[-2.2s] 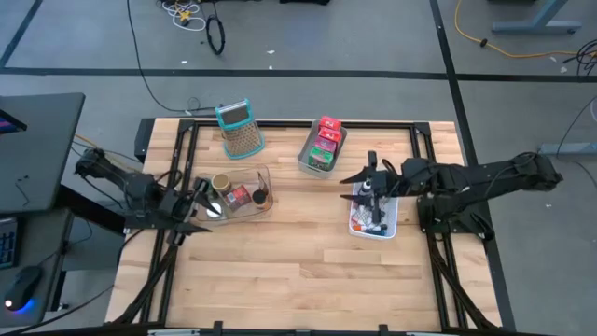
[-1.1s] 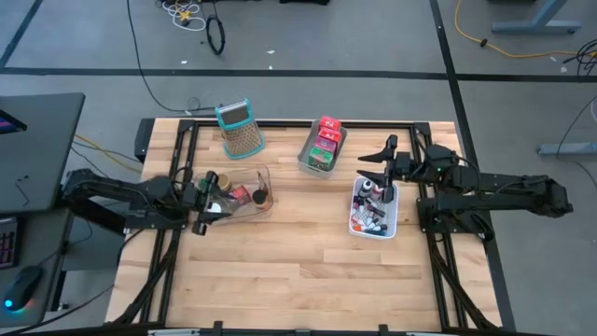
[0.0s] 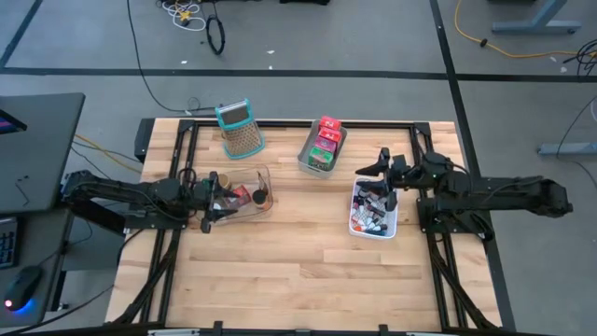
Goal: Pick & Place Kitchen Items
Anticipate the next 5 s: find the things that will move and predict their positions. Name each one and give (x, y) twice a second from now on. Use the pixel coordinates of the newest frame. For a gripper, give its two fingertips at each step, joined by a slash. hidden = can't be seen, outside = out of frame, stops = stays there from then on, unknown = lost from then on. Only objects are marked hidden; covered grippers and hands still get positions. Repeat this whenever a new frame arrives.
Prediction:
robot's right gripper: (356, 182)/(355, 172) (359, 183)/(360, 174) (368, 182)/(369, 173) (375, 182)/(376, 172) stops

